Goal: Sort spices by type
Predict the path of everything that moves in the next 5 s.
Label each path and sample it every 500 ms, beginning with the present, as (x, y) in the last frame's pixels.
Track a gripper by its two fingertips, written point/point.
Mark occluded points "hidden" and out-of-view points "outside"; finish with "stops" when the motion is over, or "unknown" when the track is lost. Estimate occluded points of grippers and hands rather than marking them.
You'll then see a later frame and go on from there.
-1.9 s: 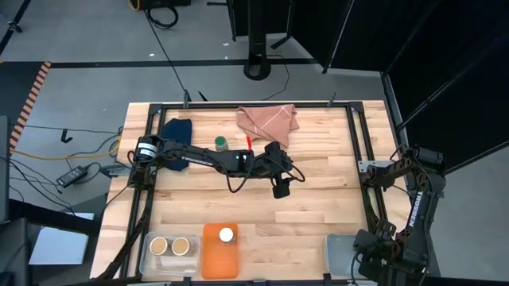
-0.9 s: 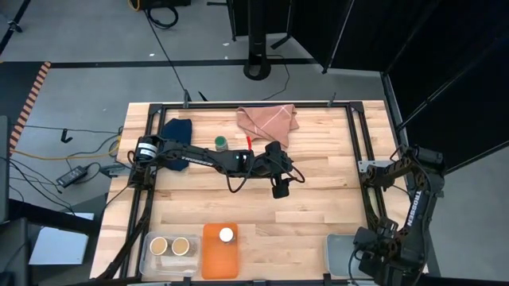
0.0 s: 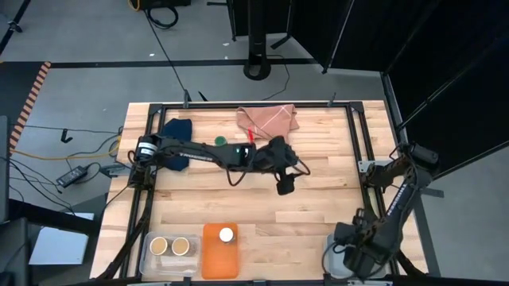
robot's left gripper: (299, 157)/(302, 173) (286, 109)/(290, 129) (206, 73)/(216, 92) (190, 83)/(199, 102) (193, 86)/(202, 103) (201, 98)/(209, 115) (209, 104)/(216, 120) stops
robot's right gripper: (350, 247)/(355, 229) (330, 222)/(334, 206) (295, 186)/(299, 173) (245, 156)/(248, 145) (228, 142)/(232, 128) (229, 142)/(234, 128) (241, 160)/(243, 144) (245, 164)/(245, 147) (246, 167)/(246, 151) (248, 160)/(248, 150) (250, 163)/(251, 154)

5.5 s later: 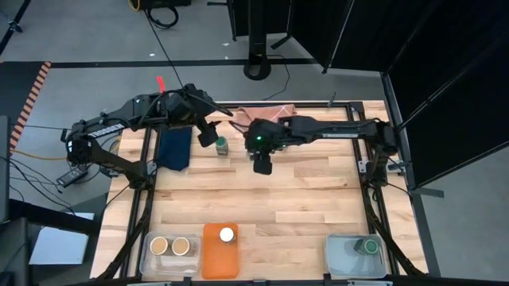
white-capped spice jar with blue label: (252, 154) (255, 155) (239, 184) (229, 207) (222, 226) (215, 245) (215, 247) (214, 253) (216, 256) (220, 254) (223, 252)
robot's left gripper: (213, 106)/(220, 121) (225, 112)/(230, 128) (222, 109)/(228, 126) (220, 109)/(226, 126) (214, 114)/(218, 132) (198, 108)/(202, 127) (192, 106)/(195, 124) stops
robot's right gripper: (251, 158)/(252, 148) (257, 155)/(259, 143) (239, 190)/(238, 178) (224, 225)/(221, 212) (210, 244)/(209, 231) (214, 252)/(213, 239) (216, 252)/(216, 238) (218, 254)/(218, 241) (212, 268)/(212, 255) (220, 261)/(220, 248) (223, 258)/(223, 245)

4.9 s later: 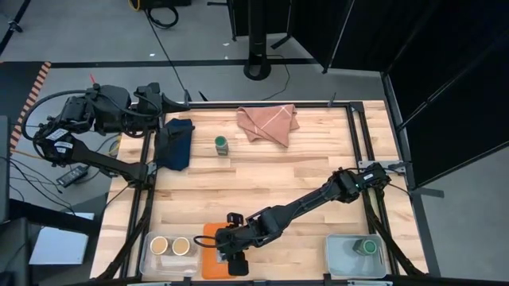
white-capped spice jar with blue label: (223, 253) (224, 250) (223, 247) (221, 247) (218, 243) (214, 235) (212, 229) (212, 224) stops
robot's right gripper: (223, 258)/(223, 245) (225, 255)/(225, 242) (224, 251)/(224, 238) (221, 252)/(222, 240) (225, 261)/(224, 248) (222, 254)/(222, 241) (211, 241)/(212, 229) (215, 249)/(215, 236) (222, 246)/(223, 233) (221, 241)/(222, 229) (224, 240)/(224, 229)

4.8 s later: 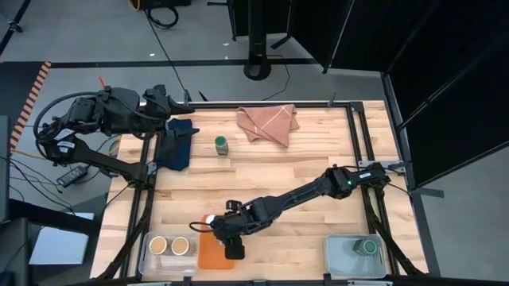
robot's right gripper: (223, 241)/(223, 229) (226, 240)/(226, 228) (225, 237)/(226, 225) (225, 233)/(226, 222) (226, 232)/(226, 221) (226, 229)/(226, 217) (225, 227)/(226, 215) (225, 229)/(226, 218) (225, 231)/(226, 217) (226, 234)/(227, 220) (226, 236)/(227, 223)

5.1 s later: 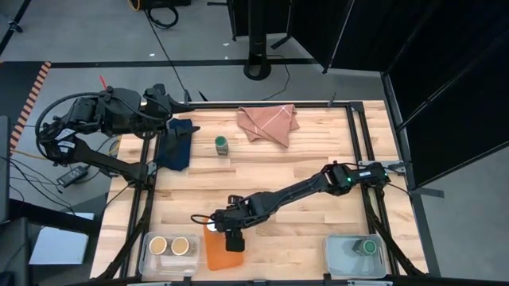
robot's right gripper: (225, 235)/(226, 222) (225, 232)/(225, 219) (228, 233)/(228, 218) (228, 231)/(227, 215) (227, 234)/(227, 214) (232, 217)/(232, 198) (237, 199)/(238, 194) (233, 203)/(233, 203) (231, 205)/(231, 205) (232, 212)/(232, 212) (233, 218)/(233, 218)

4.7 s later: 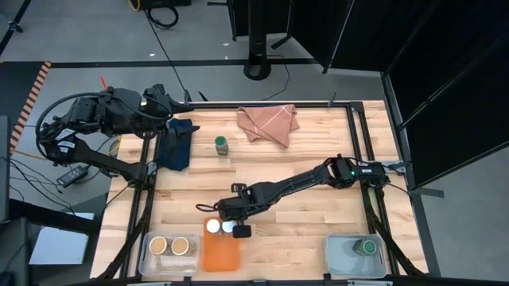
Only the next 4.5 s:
robot's left gripper: (194, 109)/(199, 127) (194, 109)/(199, 127) (194, 110)/(200, 128) (208, 118)/(213, 135) (230, 122)/(234, 140) (229, 118)/(235, 133) (218, 98)/(227, 113) (209, 98)/(218, 114) stops
robot's right gripper: (232, 215)/(232, 215) (233, 213)/(233, 212) (246, 184)/(246, 184) (275, 142)/(276, 141) (329, 125)/(329, 124) (312, 155)/(314, 149) (255, 156)/(261, 138) (222, 147)/(230, 128) (212, 148)/(219, 131) (215, 148)/(222, 132)

